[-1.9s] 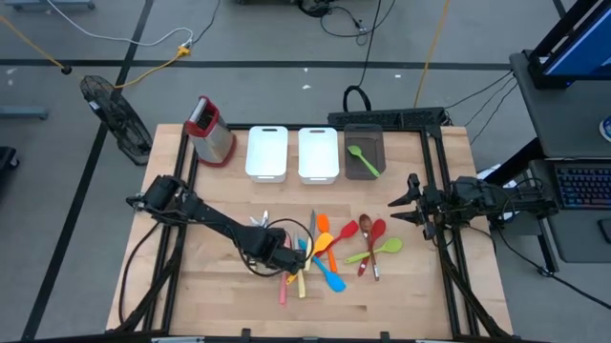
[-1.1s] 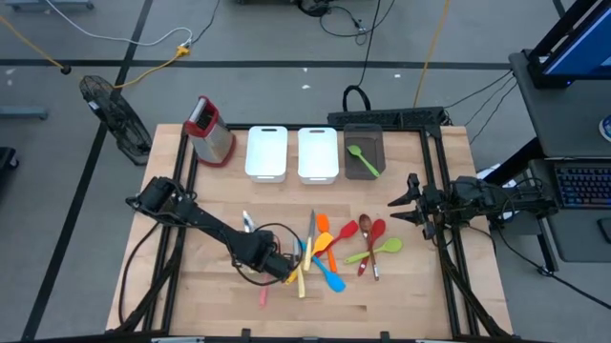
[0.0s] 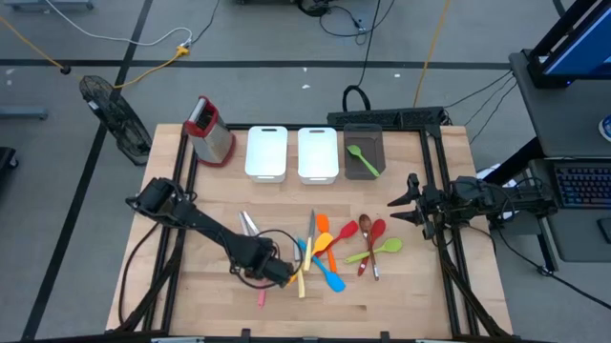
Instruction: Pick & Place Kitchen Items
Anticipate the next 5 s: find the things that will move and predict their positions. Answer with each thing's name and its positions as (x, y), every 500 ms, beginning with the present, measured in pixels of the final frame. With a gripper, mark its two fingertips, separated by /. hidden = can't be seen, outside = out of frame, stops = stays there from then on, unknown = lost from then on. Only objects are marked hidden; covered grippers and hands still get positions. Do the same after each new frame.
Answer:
robot's left gripper: (261, 275)/(269, 276) (259, 291)/(268, 291) (256, 303)/(265, 303) (253, 297)/(261, 297) (260, 297)/(261, 297) (258, 295)/(259, 295) (258, 294)/(259, 294) (259, 292)/(260, 293) (261, 290)/(262, 291) stops
robot's right gripper: (390, 216)/(388, 207) (390, 216)/(388, 207) (390, 216)/(388, 207) (390, 216)/(388, 207) (389, 212)/(387, 204) (386, 208)/(383, 200) (356, 225)/(355, 217) (330, 228)/(328, 220) (308, 237)/(304, 227) (299, 242)/(293, 229) (292, 238)/(286, 226)

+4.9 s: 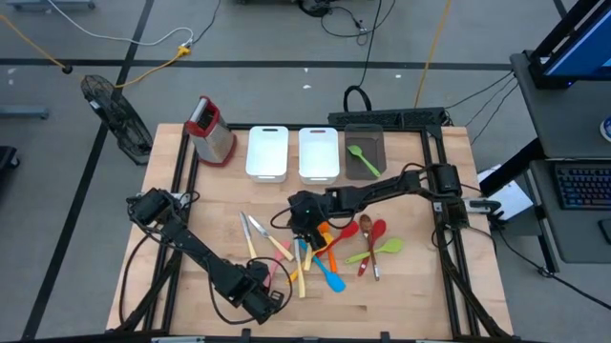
pink spatula: (274, 270) (274, 270) (273, 270) (274, 269) (278, 261) (282, 253) stops
cream-handled knife: (271, 237) (270, 236) (270, 235) (269, 232) (271, 228) (272, 223) stops
robot's left gripper: (263, 287)/(264, 288) (264, 286)/(265, 286) (266, 285)/(268, 286) (268, 282)/(270, 282) (274, 269)/(276, 270) (275, 266)/(277, 266) stops
robot's right gripper: (292, 238)/(287, 226) (290, 242)/(283, 230) (291, 245)/(283, 234) (285, 236)/(279, 224) (290, 229)/(284, 217) (293, 222)/(289, 210) (296, 229)/(291, 218) (296, 231)/(294, 224) stops

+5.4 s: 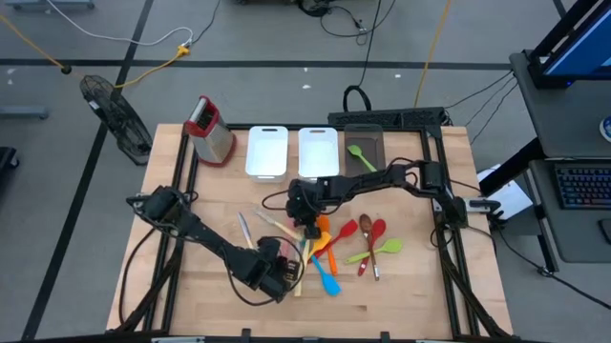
pink spatula: (284, 251) (284, 254) (284, 257) (284, 258) (281, 262) (276, 268) (271, 272) (274, 261) (280, 245) (310, 226) (326, 192)
cream-handled knife: (280, 226) (282, 234) (281, 236) (277, 235) (273, 239) (263, 242) (252, 244) stops
robot's left gripper: (275, 255)/(281, 256) (277, 249)/(283, 251) (275, 252)/(281, 254) (277, 251)/(283, 253) (279, 254)/(280, 255) (278, 263)/(279, 263) (280, 267)/(281, 267) (285, 255)/(285, 255) (287, 242)/(288, 242) (322, 226)/(323, 226) (339, 183)/(339, 183)
robot's right gripper: (295, 231)/(295, 231) (290, 234)/(290, 234) (290, 232)/(290, 232) (285, 231)/(285, 231) (286, 231)/(286, 231) (287, 227)/(287, 225) (302, 218)/(300, 212) (310, 210)/(309, 205) (327, 206)/(325, 200) (352, 203)/(351, 197) (370, 183)/(371, 179)

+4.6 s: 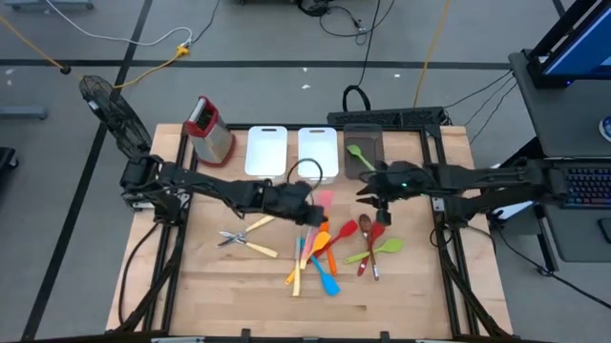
pink spatula: (316, 223) (328, 185) (333, 152) (333, 152) (333, 152) (332, 152) (334, 148) (336, 145) (353, 135) (365, 155) (364, 160)
robot's left gripper: (329, 218)/(329, 218) (341, 175)/(341, 175) (344, 142)/(344, 142) (343, 142)/(344, 142) (343, 144)/(344, 144) (342, 142)/(342, 142) (342, 143)/(342, 144) (342, 146)/(344, 147) (327, 153)/(335, 157) (324, 157)/(331, 162) (325, 159)/(332, 165)
robot's right gripper: (356, 201)/(356, 196) (371, 177)/(372, 173) (356, 172)/(357, 165) (339, 173)/(340, 162) (332, 174)/(332, 164) (330, 171)/(330, 169) (330, 171)/(330, 170) (334, 162)/(334, 161) (353, 150)/(353, 150) (367, 166)/(367, 167) (365, 165)/(365, 166)

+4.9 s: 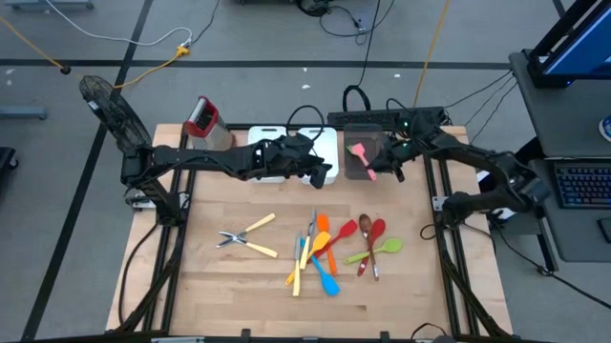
robot's left gripper: (325, 159)/(332, 165) (325, 159)/(332, 165) (324, 156)/(331, 163) (324, 155)/(331, 162) (324, 155)/(331, 162) (324, 161)/(330, 170) (323, 187)/(328, 195) (316, 207)/(323, 215) (316, 230)/(322, 239) (317, 237)/(322, 246) (317, 242)/(323, 252)
robot's right gripper: (365, 168)/(365, 169) (364, 163)/(365, 165) (364, 158)/(366, 164) (371, 145)/(373, 153) (376, 139)/(376, 143) (382, 160)/(379, 161) (379, 185)/(375, 183) (377, 211)/(372, 206) (373, 220)/(368, 215) stops

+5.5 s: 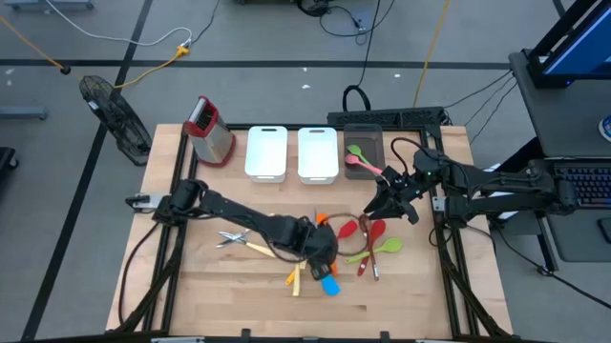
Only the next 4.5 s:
robot's left gripper: (320, 246)/(325, 257) (323, 248)/(320, 261) (322, 238)/(325, 249) (328, 252)/(326, 264) (322, 258)/(318, 270) (324, 265)/(318, 276) (329, 262)/(322, 272) (326, 269)/(325, 270) (333, 260)/(332, 261) (335, 260)/(335, 260)

